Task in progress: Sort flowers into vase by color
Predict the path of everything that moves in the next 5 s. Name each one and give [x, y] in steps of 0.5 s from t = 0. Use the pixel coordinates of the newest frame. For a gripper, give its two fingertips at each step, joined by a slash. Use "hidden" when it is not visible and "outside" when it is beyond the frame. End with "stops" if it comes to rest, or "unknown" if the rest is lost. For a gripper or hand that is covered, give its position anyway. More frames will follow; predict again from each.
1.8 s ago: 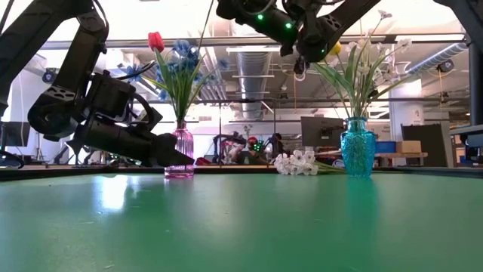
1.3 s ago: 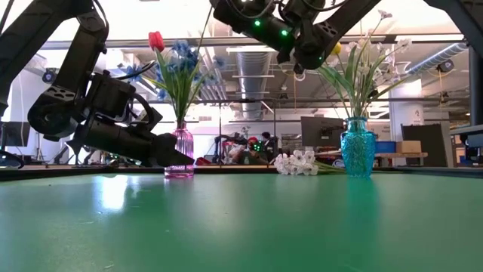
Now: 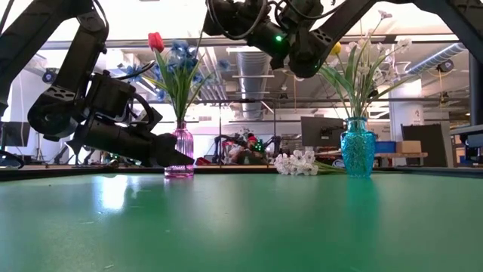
red tulip: [195, 57] [196, 54] [197, 56] [197, 57] [198, 59] [198, 51] [198, 50] [197, 56] [199, 63] [202, 61] [206, 60]
robot's right gripper: [206, 1]/[206, 1] outside [205, 2]/[205, 2] [199, 13]/[199, 13] [200, 17]/[200, 17] outside [213, 2]/[213, 2] [209, 10]/[209, 10] [201, 25]/[201, 25] [210, 11]/[210, 11] [246, 8]/[246, 8]

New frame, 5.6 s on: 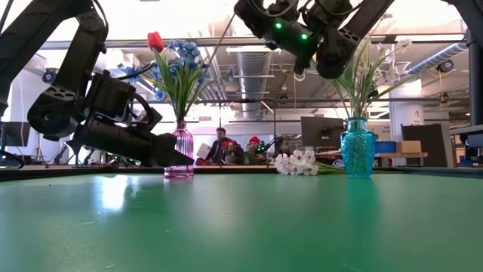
red tulip: [211, 59] [210, 58] [209, 58] [207, 53] [204, 57] [205, 58] [208, 58] [211, 62] [210, 60] [205, 49] [205, 46]
robot's right gripper: [235, 6]/[235, 6] [229, 10]/[229, 10] [224, 11]/[224, 11] [224, 4]/[224, 4] [223, 3]/[223, 3] [216, 12]/[216, 12] [208, 13]/[208, 13] [207, 23]/[207, 23] [215, 12]/[215, 12] outside outside

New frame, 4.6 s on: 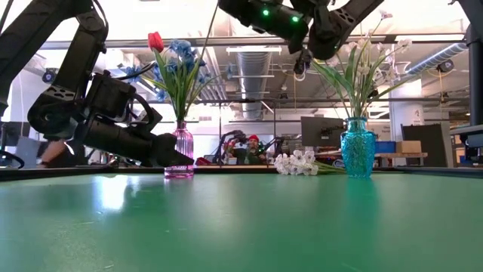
red tulip: [205, 47] [205, 45] [205, 45] [198, 52] [197, 46] [202, 36] [206, 27] [212, 11] hidden [262, 11] [277, 6]
robot's left gripper: [175, 167]/[186, 168] [175, 167]/[186, 168] [175, 167]/[186, 168] [175, 167]/[185, 168] [175, 166]/[185, 168] [170, 165]/[183, 165] [167, 158]/[183, 157] [157, 156]/[170, 150] [157, 168]/[169, 156] [159, 165]/[163, 134] [162, 118]/[158, 75]
robot's right gripper: outside outside outside [213, 3]/[213, 3] outside outside outside outside outside outside outside

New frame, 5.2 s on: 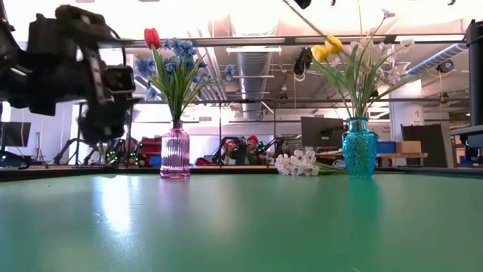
red tulip: [287, 3] hidden hidden [186, 2] [183, 29] [183, 55] [206, 53] [226, 49] [230, 40] stops
robot's left gripper: [143, 99]/[136, 48] [133, 66]/outside [202, 44]/[196, 12] [206, 39]/[205, 17] [202, 43]/[202, 41] [202, 45]/[202, 45] [202, 47]/[202, 47] [162, 85]/[169, 83] [158, 122]/[166, 119] [161, 127]/[171, 126] [151, 131]/[171, 129]
robot's right gripper: outside outside outside outside outside outside [187, 7]/[188, 9] [221, 33]/[221, 33] [224, 30]/[224, 30] stops

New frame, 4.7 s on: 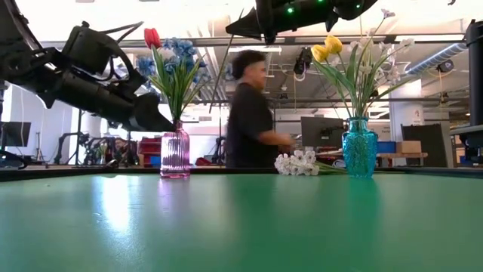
red tulip: [230, 42] [232, 45] [235, 48] [227, 56] [223, 52] [220, 42] [217, 42] [217, 42] [211, 54] [209, 63] [207, 64]
red tulip: [167, 87] [166, 89] [166, 89] [171, 91] [170, 91] [170, 91] [172, 91] [173, 91] stops
robot's left gripper: [164, 129]/[175, 129] [156, 145]/[175, 142] [164, 149]/[183, 148] [178, 158]/[197, 159] [179, 157]/[195, 157] [180, 157]/[194, 157] [181, 157]/[195, 157] stops
robot's right gripper: [226, 30]/[226, 30] [228, 35]/[228, 35] [230, 42]/[230, 42] [219, 52]/[219, 52] [216, 48]/[216, 48] [214, 36]/[214, 36] [209, 41]/[209, 41] [208, 41]/[208, 41] [204, 50]/[204, 50] [198, 66]/[198, 66] [197, 62]/[198, 63]

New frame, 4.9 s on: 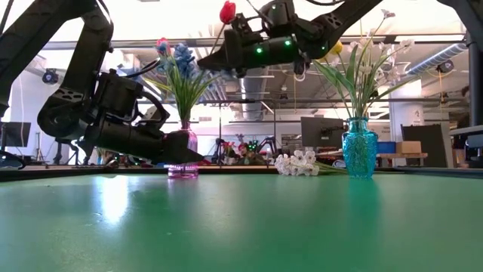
red tulip: [207, 63] [208, 64] [207, 64] [207, 64] [203, 66] [200, 69] [200, 73] [200, 74] [199, 74] [199, 75] [198, 79]
robot's right gripper: [197, 63]/[198, 64] [199, 69]/[203, 73] [202, 57]/[206, 61] [203, 58]/[204, 58] [199, 60]/[199, 60] [194, 68]/[194, 68] [195, 68]/[197, 70] [198, 57]/[202, 61] [197, 54]/[197, 54] [191, 63]/[191, 63] [192, 66]/[193, 67]

